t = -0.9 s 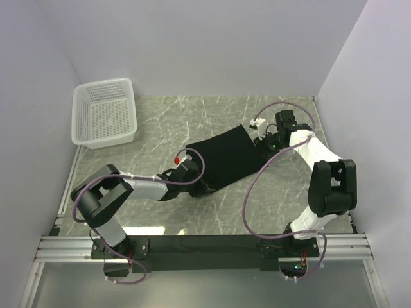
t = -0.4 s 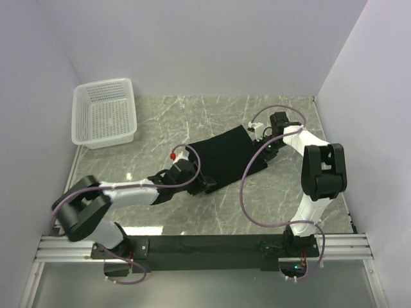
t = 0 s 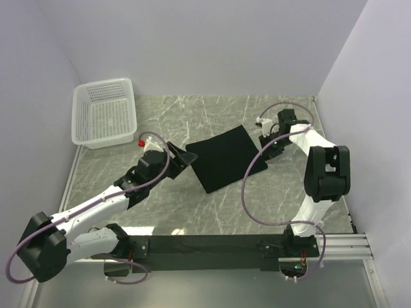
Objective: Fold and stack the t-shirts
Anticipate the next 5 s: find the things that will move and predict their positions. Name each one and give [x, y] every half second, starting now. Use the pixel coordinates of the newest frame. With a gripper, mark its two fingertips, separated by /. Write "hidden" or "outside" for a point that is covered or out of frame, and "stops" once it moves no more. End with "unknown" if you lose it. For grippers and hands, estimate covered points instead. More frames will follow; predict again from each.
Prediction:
folded black t-shirt: [225, 158] [225, 158] [225, 158] [225, 158] [225, 158] [225, 158] [226, 157] [235, 149] [271, 132] [284, 127] [289, 128]
robot's left gripper: [187, 164]/[196, 156] [192, 144]/[195, 141] [192, 151]/[193, 149] [188, 152]/[193, 148] [155, 134]/[170, 127] [132, 174]/[144, 164] [130, 178]/[144, 167] [131, 178]/[144, 167] [135, 179]/[148, 168] [138, 179]/[151, 168] [140, 177]/[154, 167]
robot's right gripper: [263, 160]/[263, 160] [265, 158]/[266, 158] [265, 163]/[266, 163] [266, 163]/[267, 163] [256, 186]/[253, 169] [238, 184]/[232, 169] [230, 175]/[228, 170] [236, 164]/[236, 164] [268, 144]/[268, 144] [281, 139]/[281, 139] [288, 151]/[292, 140]

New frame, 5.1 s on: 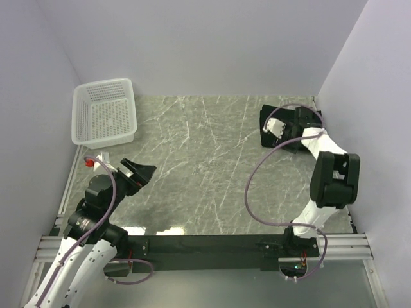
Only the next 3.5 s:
robot's left gripper: [141, 176]/[154, 166] [142, 173]/[155, 163] [146, 173]/[160, 163] [145, 172]/[159, 163] [151, 159]/[166, 151] [146, 159]/[163, 154] [135, 158]/[154, 151] [132, 157]/[152, 150]
robot's right gripper: [288, 148]/[293, 136] [292, 141]/[293, 140] [287, 147]/[288, 146] [286, 142]/[288, 139] [288, 145]/[295, 141] [282, 155]/[303, 149] [290, 149]/[314, 151] [296, 149]/[319, 154]

